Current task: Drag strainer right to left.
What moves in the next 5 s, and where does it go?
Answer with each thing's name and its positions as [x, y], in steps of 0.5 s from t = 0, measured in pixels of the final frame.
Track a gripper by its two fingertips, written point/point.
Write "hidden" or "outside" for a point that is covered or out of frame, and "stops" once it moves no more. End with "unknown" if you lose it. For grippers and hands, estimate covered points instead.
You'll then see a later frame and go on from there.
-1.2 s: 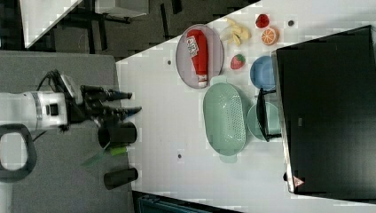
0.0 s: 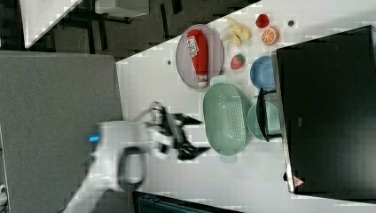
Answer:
green oval strainer: [226, 119] [224, 120] [222, 120] [216, 124] [209, 129] [197, 131] [182, 131] [170, 133] [166, 132] [160, 131] [154, 131]
black robot gripper: [203, 122]/[211, 148] [210, 117]/[216, 142] [216, 113]/[222, 136] [214, 115]/[217, 137] [208, 118]/[210, 140] [197, 120]/[198, 141] [180, 119]/[183, 139] [167, 119]/[170, 140] [165, 120]/[167, 138] [159, 120]/[160, 137] [153, 122]/[155, 140]

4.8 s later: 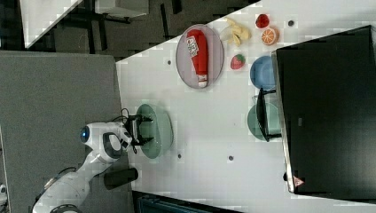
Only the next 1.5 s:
black robot gripper: [153, 120]/[154, 138] [153, 123]/[156, 143] [149, 119]/[160, 147] [146, 116]/[163, 150]

